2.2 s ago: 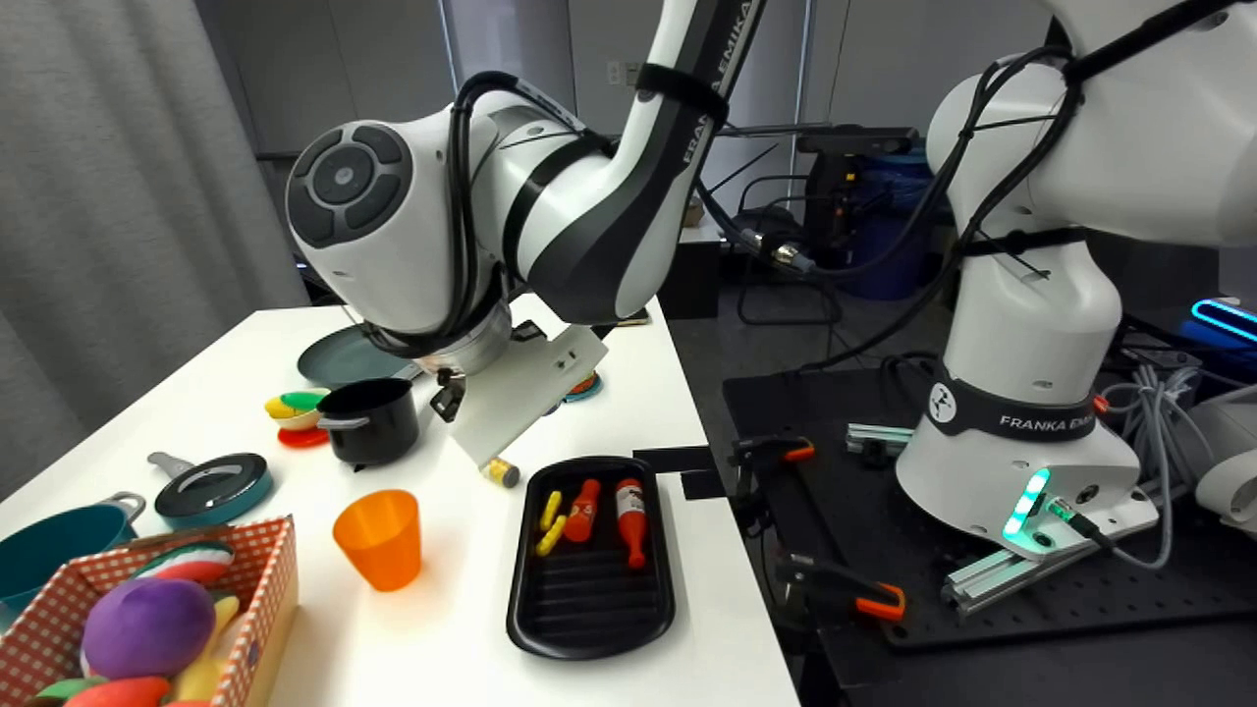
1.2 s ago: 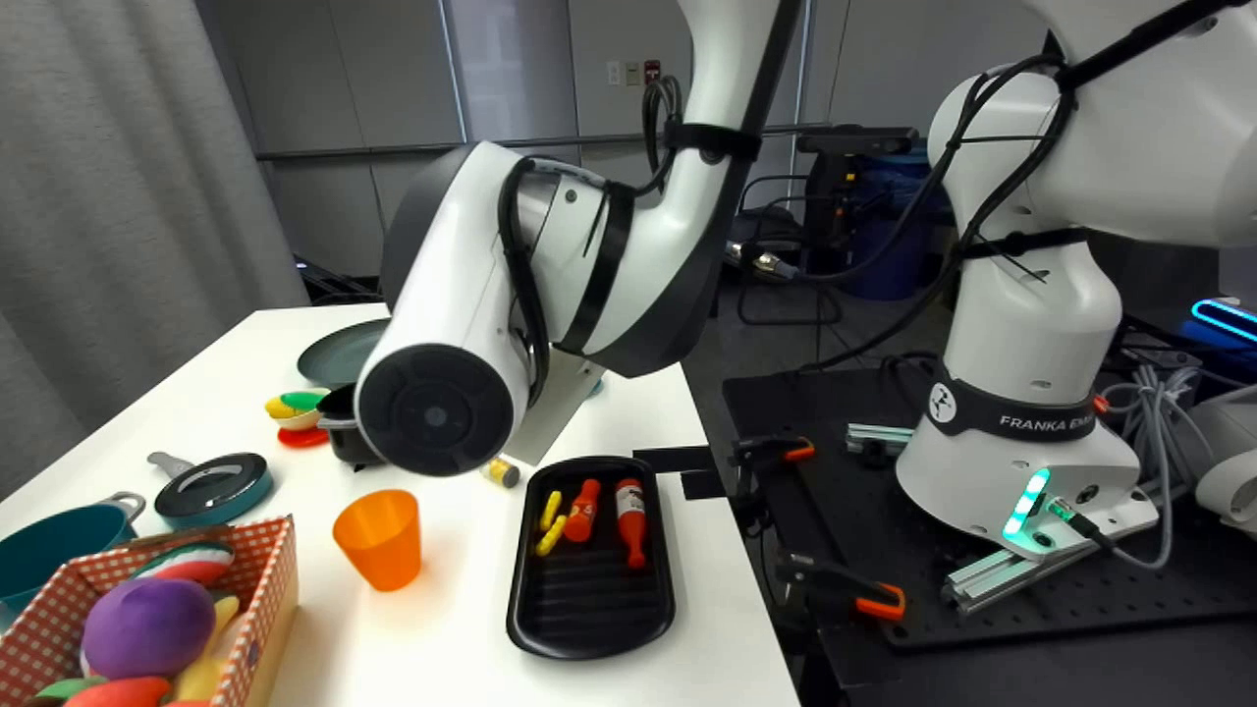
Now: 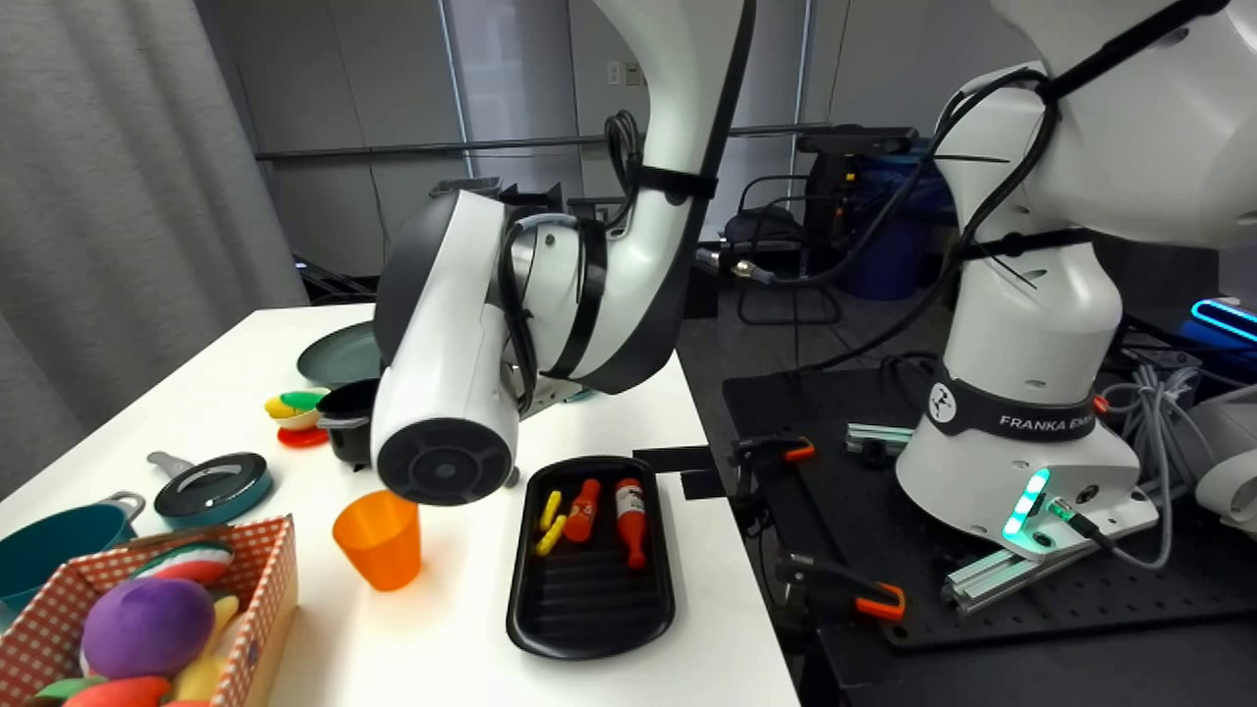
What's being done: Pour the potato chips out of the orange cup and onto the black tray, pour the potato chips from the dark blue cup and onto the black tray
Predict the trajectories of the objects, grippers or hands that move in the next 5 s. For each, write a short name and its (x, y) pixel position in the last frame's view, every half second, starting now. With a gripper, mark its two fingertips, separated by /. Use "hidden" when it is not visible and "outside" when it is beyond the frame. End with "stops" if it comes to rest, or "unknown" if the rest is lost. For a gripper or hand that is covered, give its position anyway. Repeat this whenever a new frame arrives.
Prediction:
dark blue cup: hidden hidden hidden (418, 234) (408, 237) (412, 255) (426, 283) hidden hidden (443, 228) (479, 320)
yellow potato chip: hidden hidden hidden (496, 489) (462, 558) (458, 568) stops
gripper: (453, 283)/(449, 285) (392, 245)/(388, 247) (383, 229)/(380, 231) (378, 244)/(375, 244) (368, 246)/(364, 247) (372, 262)/(368, 263) (401, 303)/(398, 303) (422, 348)/(419, 349) (385, 294)/(381, 295) (391, 227)/(386, 228) (442, 311)/(438, 312)

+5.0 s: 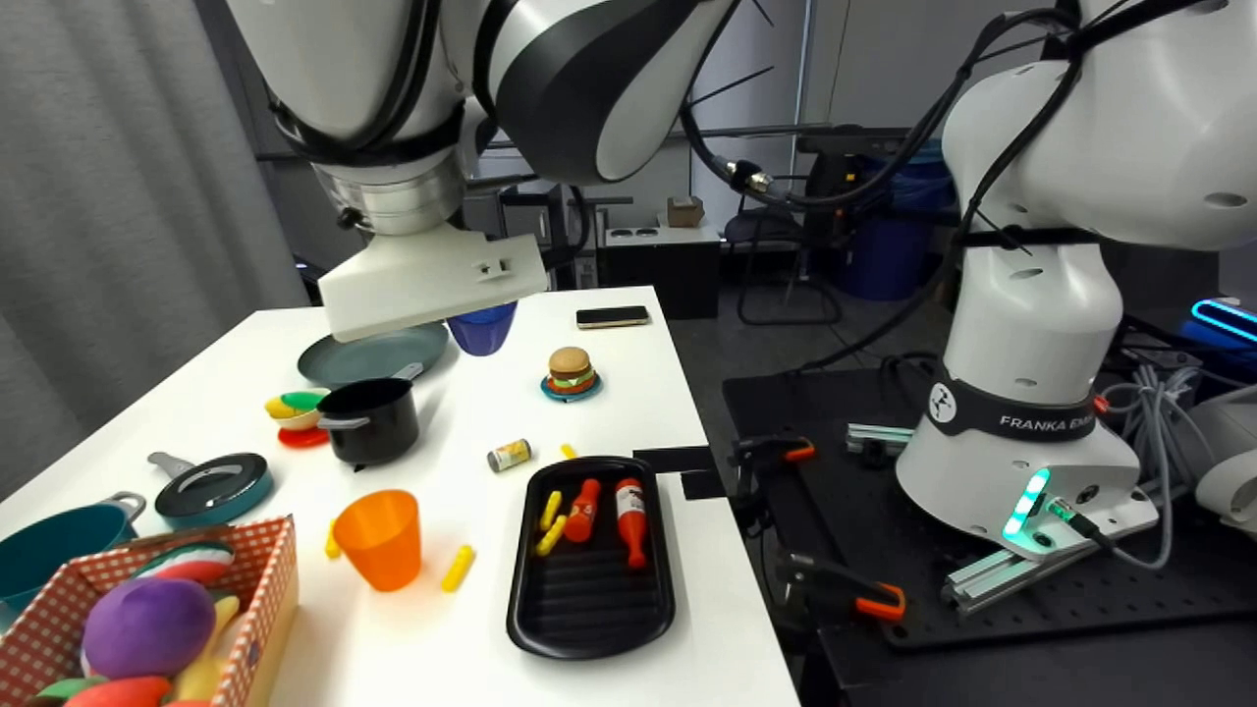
dark blue cup: (479, 320) (504, 329) (503, 334) (499, 348) (495, 362) (488, 380) (480, 399) (472, 403) stops
gripper: (442, 311)/(438, 312) (480, 325)/(477, 326) (479, 331)/(476, 332) (467, 347)/(464, 347) (468, 355)/(465, 355) (467, 391)/(464, 392) (460, 396)/(456, 396) (475, 409)/(435, 412) (481, 401)/(418, 408) (461, 367)/(396, 371) (440, 336)/(368, 342)

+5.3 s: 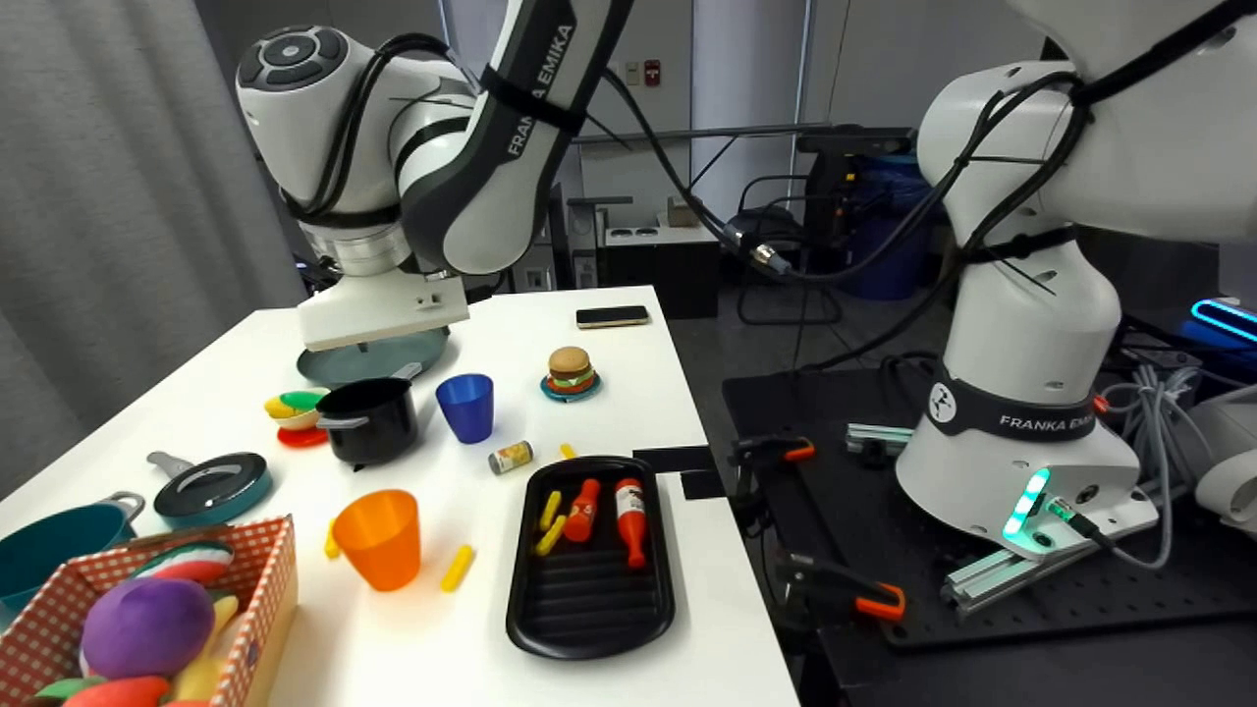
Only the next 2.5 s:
gripper: (441, 329)/(365, 344) (464, 320)/(385, 350) (501, 332)/(422, 371) (529, 330)/(453, 370) (545, 317)/(478, 359) (555, 313)/(492, 355)

